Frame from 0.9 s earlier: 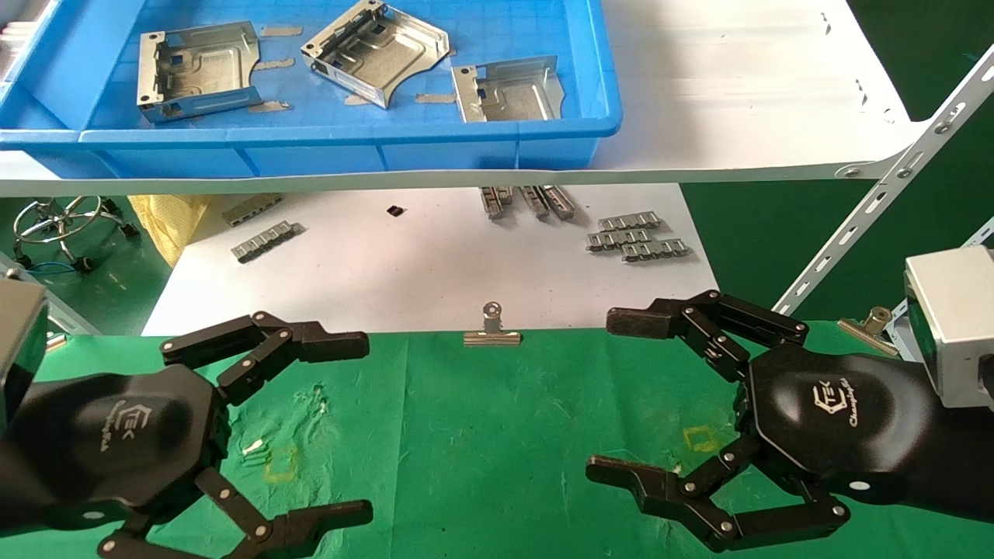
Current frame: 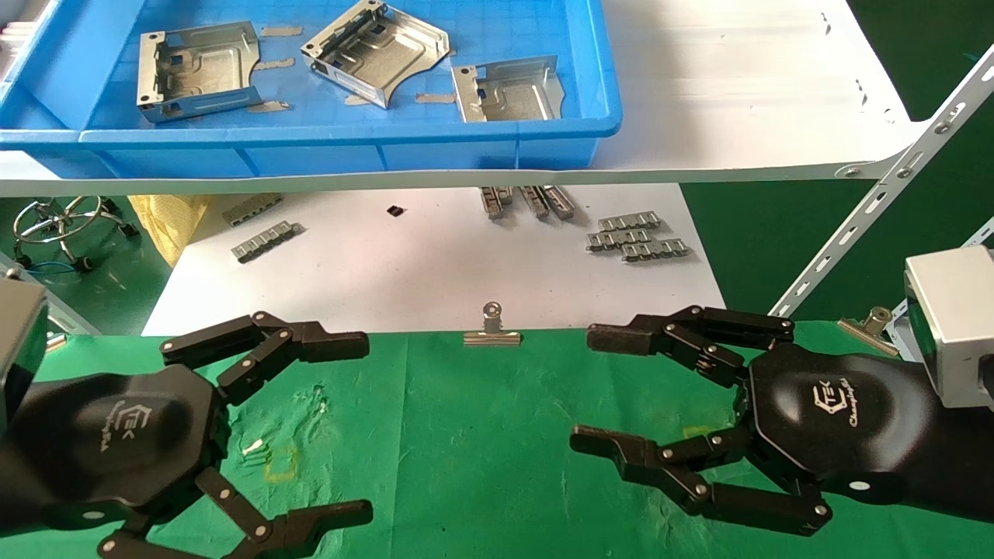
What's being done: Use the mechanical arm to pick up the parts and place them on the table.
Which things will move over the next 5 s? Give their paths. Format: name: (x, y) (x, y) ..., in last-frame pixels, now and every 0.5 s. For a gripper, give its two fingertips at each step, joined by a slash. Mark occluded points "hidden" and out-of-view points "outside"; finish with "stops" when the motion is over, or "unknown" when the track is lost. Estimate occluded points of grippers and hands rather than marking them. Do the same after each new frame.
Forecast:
stamped metal bracket: (376, 53) (376, 53) (376, 53) (376, 53) (376, 53) (376, 53) (377, 43) (373, 3) (440, 95) (351, 318) (303, 409)
robot's left gripper: (367, 491)/(363, 353) (370, 402)/(358, 274) (411, 47)/outside outside (390, 5)/outside (379, 24)/outside (364, 13)/outside outside (424, 30)/(419, 16) (357, 259)/(357, 245) (301, 395)/(303, 384)
robot's right gripper: (584, 441)/(592, 333) (573, 406)/(578, 359) (572, 387)/(573, 376) (572, 385)/(573, 378) (572, 385)/(573, 378) (572, 385)/(573, 378) (572, 385)/(573, 378) (572, 385)/(573, 378) (572, 385)/(573, 378) (572, 385)/(573, 378) (572, 395)/(575, 368)

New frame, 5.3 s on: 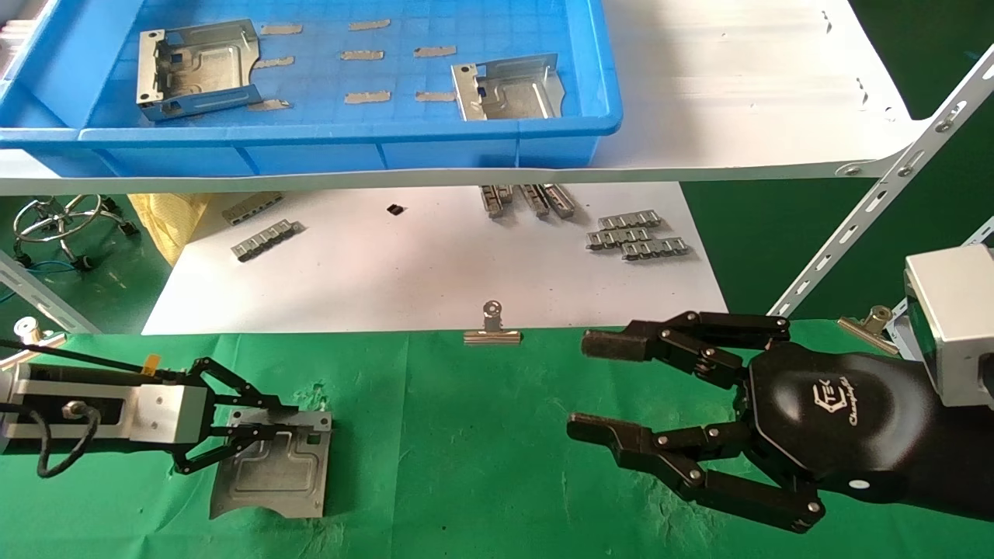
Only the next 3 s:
robot's left gripper: (294, 416)/(296, 405) (299, 410)/(300, 391) (293, 415)/(280, 378) (295, 422)/(277, 363) (314, 401)/(294, 334) (333, 387)/(313, 311) (350, 405)/(335, 310)
robot's right gripper: (575, 412)/(580, 354) (587, 447)/(595, 329) (597, 464)/(606, 319) stops

